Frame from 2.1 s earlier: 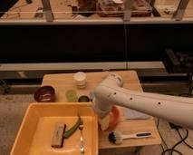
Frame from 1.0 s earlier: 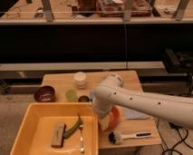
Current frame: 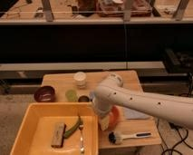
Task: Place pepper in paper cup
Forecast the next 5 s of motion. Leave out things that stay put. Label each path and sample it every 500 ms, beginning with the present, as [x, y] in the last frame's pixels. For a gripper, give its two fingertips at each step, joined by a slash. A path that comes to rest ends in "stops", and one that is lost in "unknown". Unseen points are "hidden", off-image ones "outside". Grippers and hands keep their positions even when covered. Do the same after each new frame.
robot's right gripper: [102, 126]/[88, 107] [87, 127]/[70, 110] [95, 126]/[81, 108] [96, 126]/[81, 108] [87, 124]/[71, 107] [84, 132]/[70, 114] [80, 133]/[67, 114] [79, 134]/[67, 117] [77, 134]/[67, 120] [75, 134]/[69, 124] [75, 134]/[68, 124]

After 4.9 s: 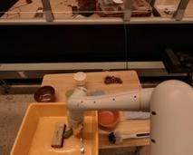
green pepper: [74, 128] [74, 128] [74, 129] [74, 129] [74, 128] [74, 122] [75, 115] [84, 100] [88, 94] [88, 89] [87, 80]
robot's right gripper: [75, 134]/[68, 124] [75, 135]/[67, 125] [75, 135]/[67, 126] [71, 131]/[70, 129] [71, 131]/[70, 130] [71, 129]/[70, 128] [74, 116]/[73, 114] [85, 97]/[84, 96] [89, 94]/[88, 93] [89, 93]/[88, 92] [88, 81]/[87, 80]

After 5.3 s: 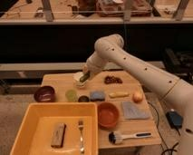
green pepper: [87, 75] [79, 71] [76, 70] [77, 69] [77, 69] [78, 71] [77, 71] [77, 72] stops
robot's right gripper: [87, 75]/[86, 74] [78, 70]/[77, 69] [76, 72]/[75, 71] [77, 70]/[76, 70] [77, 71]/[76, 70] [78, 72]/[77, 71] [77, 72]/[76, 71] [78, 73]/[77, 72] [77, 73]/[77, 72] [77, 74]/[77, 73] [79, 77]/[75, 71]

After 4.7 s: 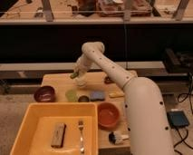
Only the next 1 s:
robot's right gripper: [78, 75]/[75, 72] [79, 77]/[75, 71] [81, 79]/[74, 69]

